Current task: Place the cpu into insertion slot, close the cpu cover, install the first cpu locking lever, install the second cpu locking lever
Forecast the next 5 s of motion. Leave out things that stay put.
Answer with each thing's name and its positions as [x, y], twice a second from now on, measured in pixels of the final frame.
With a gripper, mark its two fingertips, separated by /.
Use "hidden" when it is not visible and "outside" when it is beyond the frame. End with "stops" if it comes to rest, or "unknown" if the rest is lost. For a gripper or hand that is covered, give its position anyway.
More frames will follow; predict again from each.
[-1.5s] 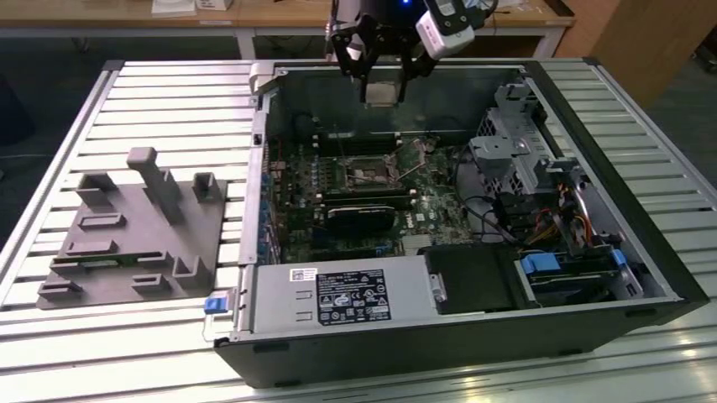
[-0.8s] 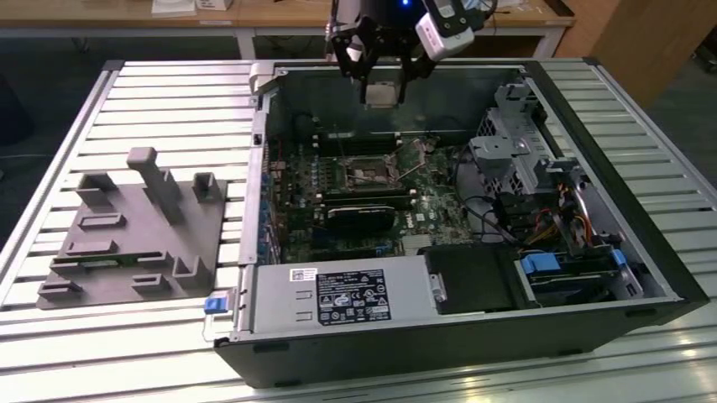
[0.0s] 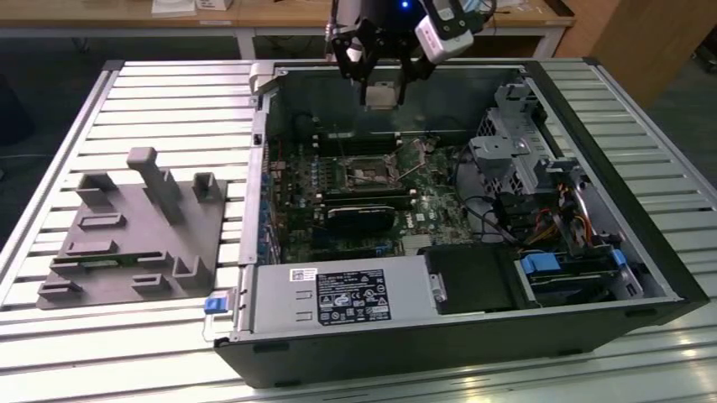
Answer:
silver square CPU: [381, 97] [381, 99] [381, 100] [381, 101] [380, 105] [380, 109] [380, 112] [379, 116] [379, 119] [379, 122] [378, 125]
gripper: [395, 111]/[365, 111] [395, 112]/[365, 112] [395, 113]/[365, 113] [395, 114]/[365, 114] [394, 116]/[365, 116] [394, 120]/[364, 120] [393, 124]/[364, 125] [392, 128]/[364, 128] [392, 131]/[363, 132] stops

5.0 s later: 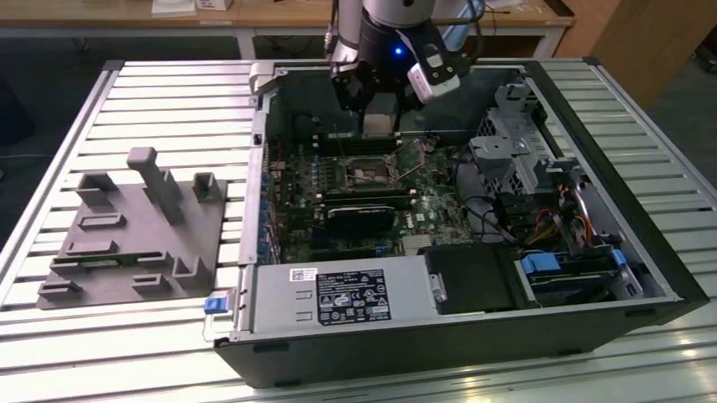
silver square CPU: [378, 125] [378, 128] [378, 130] [377, 133] [376, 135] [376, 139] [376, 142] stops
gripper: [391, 136]/[363, 136] [391, 138]/[363, 138] [390, 140]/[362, 140] [390, 142]/[362, 143] [390, 145]/[362, 145] [389, 147]/[362, 148] [389, 150]/[362, 151] stops

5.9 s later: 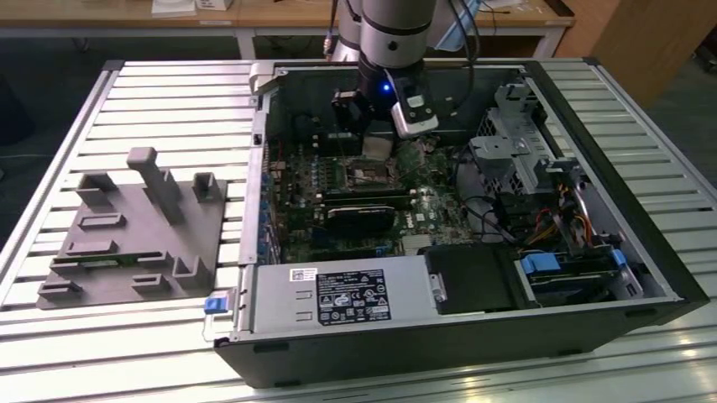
gripper: [390, 159]/[364, 155] [391, 160]/[364, 156] [391, 162]/[365, 156] [391, 164]/[366, 156] [392, 165]/[367, 156] [392, 166]/[368, 157] [392, 168]/[369, 157] [392, 170]/[370, 158] stops

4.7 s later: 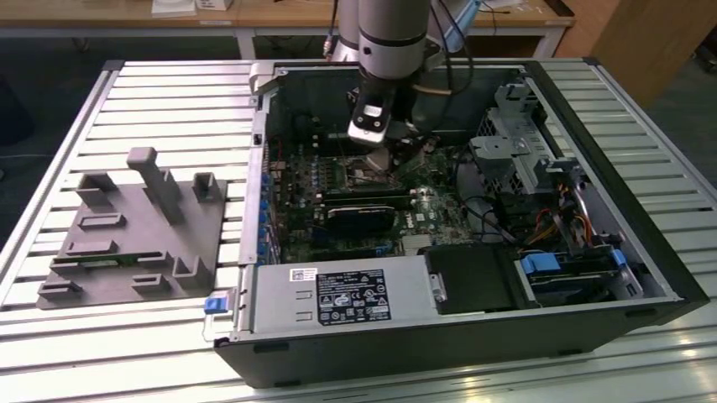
gripper: [392, 175]/[373, 159] [391, 176]/[375, 159] [390, 178]/[375, 160] [385, 178]/[371, 161] [383, 180]/[370, 161] [382, 181]/[372, 162] [381, 183]/[373, 163] stops

